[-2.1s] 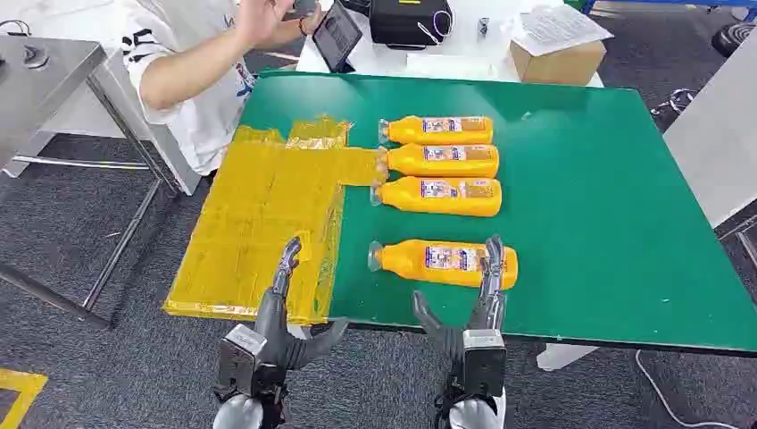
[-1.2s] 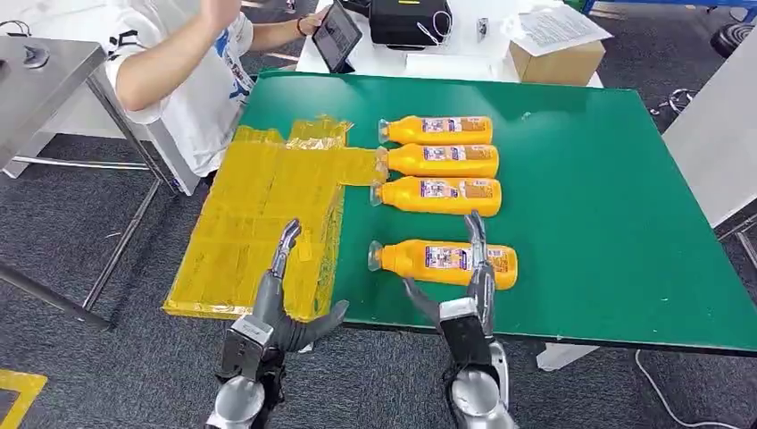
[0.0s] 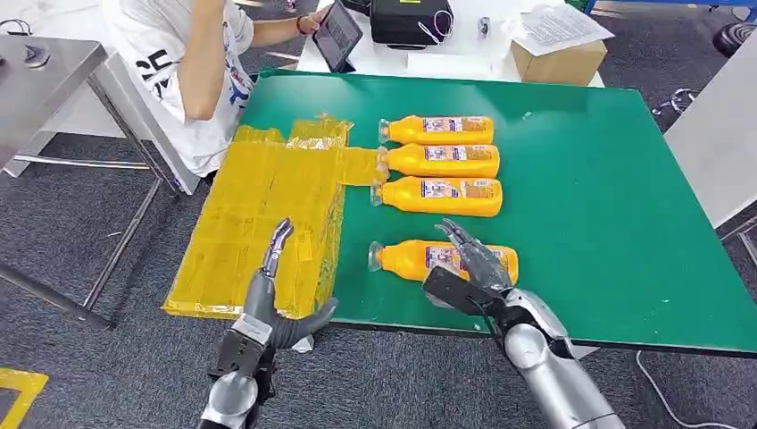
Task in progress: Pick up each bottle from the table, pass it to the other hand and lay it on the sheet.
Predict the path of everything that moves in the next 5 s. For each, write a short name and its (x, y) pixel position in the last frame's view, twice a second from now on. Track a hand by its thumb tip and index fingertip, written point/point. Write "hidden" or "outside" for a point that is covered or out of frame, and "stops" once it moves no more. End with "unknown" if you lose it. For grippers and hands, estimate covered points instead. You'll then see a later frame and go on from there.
orange juice bottle: (446, 263) (446, 263) (445, 260) (445, 256) (450, 236) (458, 205) (458, 189) (409, 235) (360, 269) (338, 285) (319, 299)
left robot hand: (335, 300)/(287, 219) (335, 299)/(290, 220) (339, 301)/(296, 222) (344, 303)/(303, 223) (349, 306)/(309, 226) (355, 311)/(316, 230) (362, 319)/(327, 234) (367, 332)/(342, 241) (362, 330)/(335, 248) (356, 323)/(330, 248) (348, 320)/(336, 251)
right robot hand: (428, 290)/(440, 222) (450, 284)/(458, 224) (453, 283)/(460, 223) (457, 282)/(462, 223) (458, 270)/(472, 213) (457, 249)/(488, 197) (451, 240)/(494, 193) (404, 281)/(439, 235) (356, 315)/(383, 266) (343, 331)/(361, 275) (330, 346)/(343, 283)

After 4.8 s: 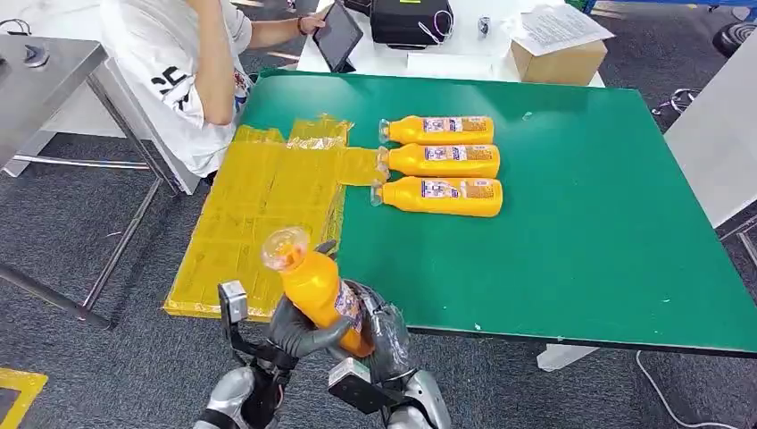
orange juice bottle: (322, 296) (316, 302) (317, 307) (315, 302) (301, 270) (284, 231) (270, 213) (258, 225) (246, 238) (247, 245) (247, 251)
left robot hand: (351, 320)/(335, 243) (342, 321)/(339, 263) (345, 329)/(339, 273) (347, 322)/(338, 267) (329, 291)/(318, 236) (307, 254)/(293, 199) (290, 239)/(279, 185) (281, 256)/(282, 208) (272, 273)/(285, 230) (272, 274)/(288, 226) (272, 275)/(290, 223)
right robot hand: (334, 345)/(347, 282) (326, 349)/(339, 285) (324, 354)/(342, 289) (321, 355)/(347, 272) (340, 335)/(358, 249) (365, 311)/(370, 226) (381, 297)/(377, 209) (383, 300)/(377, 200) (386, 302)/(376, 192) (380, 301)/(367, 201) (374, 299)/(358, 210)
human hand on the left: outside outside outside outside outside outside (247, 5)/(242, 3) (254, 10)/(257, 12) (260, 15)/(271, 20) (260, 30)/(271, 38) (260, 44)/(271, 57)

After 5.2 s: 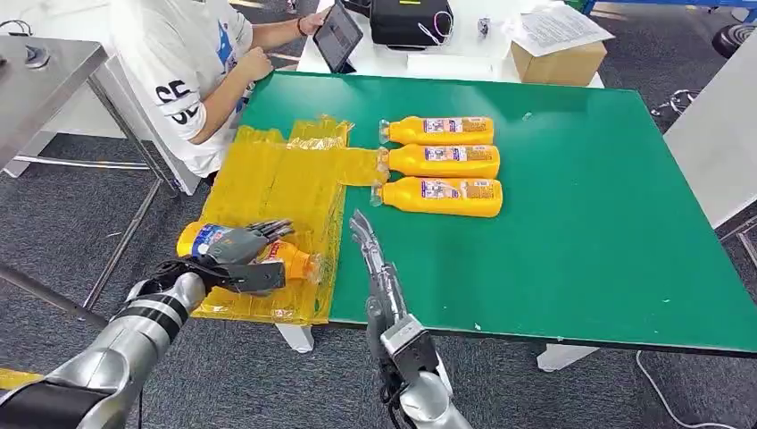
orange juice bottle: (247, 254) (248, 254) (248, 254) (248, 254) (248, 254) (248, 254) (248, 254) (248, 249) (254, 197) (273, 124) (274, 123)
orange juice bottle: (439, 196) (439, 196) (439, 196) (439, 196) (439, 196) (439, 196) (450, 255) stops
left robot hand: (272, 275)/(291, 222) (241, 240)/(235, 185) (210, 206)/(179, 149) (185, 181)/(136, 124) (181, 199)/(148, 143) (269, 274)/(221, 213) (283, 283)/(221, 217) (292, 285)/(229, 216) (302, 288)/(243, 216) (307, 290)/(252, 218) (309, 291)/(256, 218)
right robot hand: (371, 299)/(355, 213) (358, 304)/(344, 221) (345, 309)/(333, 228) (345, 309)/(338, 230) (397, 292)/(408, 212) (480, 277)/(568, 223) (466, 280)/(561, 231) (425, 283)/(493, 220) (409, 265)/(448, 195) (411, 262)/(435, 192) (420, 273)/(433, 204)
human hand on the left: (260, 50)/(271, 64) (259, 51)/(270, 65) (258, 52)/(270, 66) (256, 53)/(269, 66) (252, 51)/(266, 65) (386, 173)/(399, 186) (391, 234)/(397, 248) (360, 217)/(361, 243) (246, 172)/(241, 199) (268, 108)/(269, 127) (253, 113)/(253, 136)
human hand on the right: (323, 21)/(331, 8) (323, 21)/(331, 8) (323, 21)/(331, 8) (323, 21)/(331, 8) (323, 21)/(331, 8) (323, 21)/(331, 8) (323, 21)/(331, 8) (323, 21)/(331, 8) (323, 21)/(331, 8) (323, 21)/(331, 9) (289, 26)/(300, 18)

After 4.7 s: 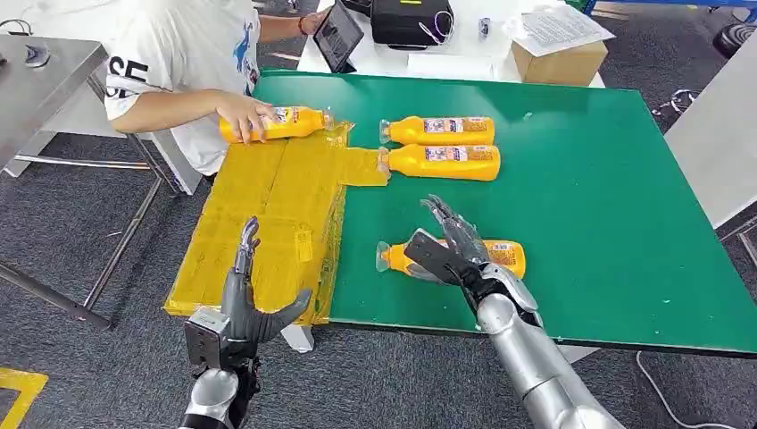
orange juice bottle: (453, 260) (453, 260) (453, 260) (454, 254) (455, 249) (455, 244) (456, 197) (466, 192) (393, 236) (355, 264) (317, 292)
left robot hand: (309, 292)/(255, 218) (309, 291)/(257, 219) (310, 290)/(258, 219) (311, 291)/(260, 220) (311, 292)/(263, 221) (312, 293)/(265, 222) (317, 296)/(269, 225) (335, 312)/(303, 230) (354, 333)/(341, 239) (348, 328)/(337, 240) (343, 322)/(332, 241)
right robot hand: (409, 269)/(426, 198) (427, 276)/(438, 207) (445, 282)/(450, 217) (450, 279)/(458, 221) (456, 275)/(467, 225) (461, 271)/(475, 229) (456, 239)/(486, 197) (448, 240)/(499, 199) (389, 284)/(424, 234) (361, 311)/(384, 256) (334, 338)/(344, 279)
human hand on the left: (271, 109)/(266, 132) (241, 116)/(244, 139) (211, 123)/(221, 147) outside outside outside outside outside outside outside (116, 345)/(123, 361)
human hand on the right: (323, 21)/(331, 9) (266, 28)/(279, 24) (208, 36)/(227, 38) outside outside outside outside outside outside outside (85, 95)/(98, 114)

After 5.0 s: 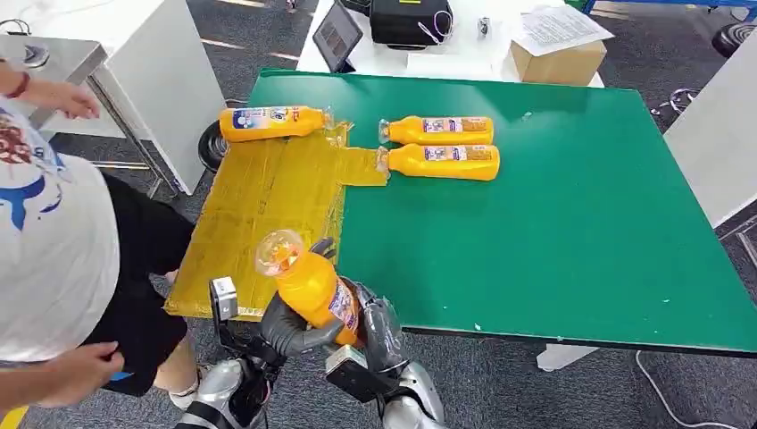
orange juice bottle: (317, 292) (316, 292) (315, 293) (313, 294) (257, 220) (224, 179) (230, 204) (234, 240) (236, 250) (241, 254) (242, 255)
orange juice bottle: (441, 161) (441, 161) (441, 161) (441, 161) (449, 165) (459, 206) (468, 265) stops
left robot hand: (343, 322)/(332, 241) (342, 320)/(332, 246) (341, 318)/(332, 252) (341, 315)/(332, 257) (287, 237)/(258, 183) (250, 200)/(223, 145) (250, 235)/(252, 181) (256, 272)/(266, 227) (251, 276)/(267, 233) (263, 283)/(275, 227) (277, 280)/(279, 222)
right robot hand: (334, 338)/(344, 279) (330, 340)/(345, 270) (326, 342)/(345, 262) (322, 344)/(345, 254) (357, 312)/(362, 224) (391, 284)/(394, 194) (410, 272)/(425, 175) (408, 275)/(422, 176) (401, 273)/(409, 180) (393, 277)/(394, 188) (390, 283)/(387, 193)
human hand on the left: (116, 345)/(123, 361) (147, 296)/(148, 316) (177, 247)/(173, 271) (208, 198)/(199, 225) (341, 180)/(331, 199) (417, 200)/(410, 217) (412, 196)/(411, 216) (304, 58)/(306, 70) (203, 5)/(197, 7) (204, 30)/(204, 40) (184, 141)/(181, 159)
human hand on the right: (85, 95)/(98, 114) (150, 85)/(163, 99) (215, 75)/(227, 84) (279, 65)/(292, 69) (288, 61)/(300, 67) (293, 59)/(304, 66) (293, 59)/(304, 66) (291, 59)/(303, 66) (291, 59)/(303, 66) (294, 62)/(306, 69) (289, 53)/(299, 62)

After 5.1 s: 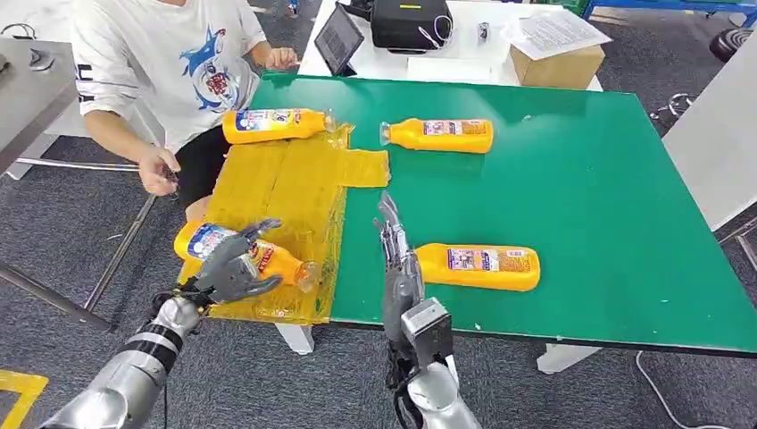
orange juice bottle: (242, 255) (242, 255) (248, 190) (267, 149) (271, 142) stops
orange juice bottle: (468, 265) (468, 265) (468, 265) (468, 264) (469, 260) (470, 259) (468, 244) (464, 219) (460, 195) (480, 181) (385, 239)
left robot hand: (280, 279)/(279, 222) (190, 188)/(99, 140) (238, 250)/(171, 192) (263, 268)/(208, 205) (274, 270)/(223, 205) (283, 267)/(234, 203) (294, 269)/(248, 204) (306, 276)/(264, 208) (319, 282)/(279, 212) (328, 285)/(294, 212) (351, 312)/(324, 236)
right robot hand: (389, 284)/(386, 194) (360, 262)/(399, 192) (432, 271)/(460, 211) (464, 280)/(482, 216) (474, 283)/(488, 218) (484, 285)/(488, 224) (482, 275)/(490, 219) (472, 258)/(493, 205) (462, 241)/(496, 192) (469, 230)/(518, 185) (388, 283)/(422, 230)
human hand on the left: (179, 167)/(174, 186) (213, 196)/(181, 225) (214, 158)/(201, 199) (219, 138)/(218, 167) (198, 160)/(198, 185) (212, 176)/(205, 203) (220, 182)/(210, 208) (219, 183)/(209, 206) (218, 184)/(207, 204) outside outside
human hand on the right: (287, 51)/(297, 60) (310, 30)/(324, 14) (311, 32)/(322, 20) stops

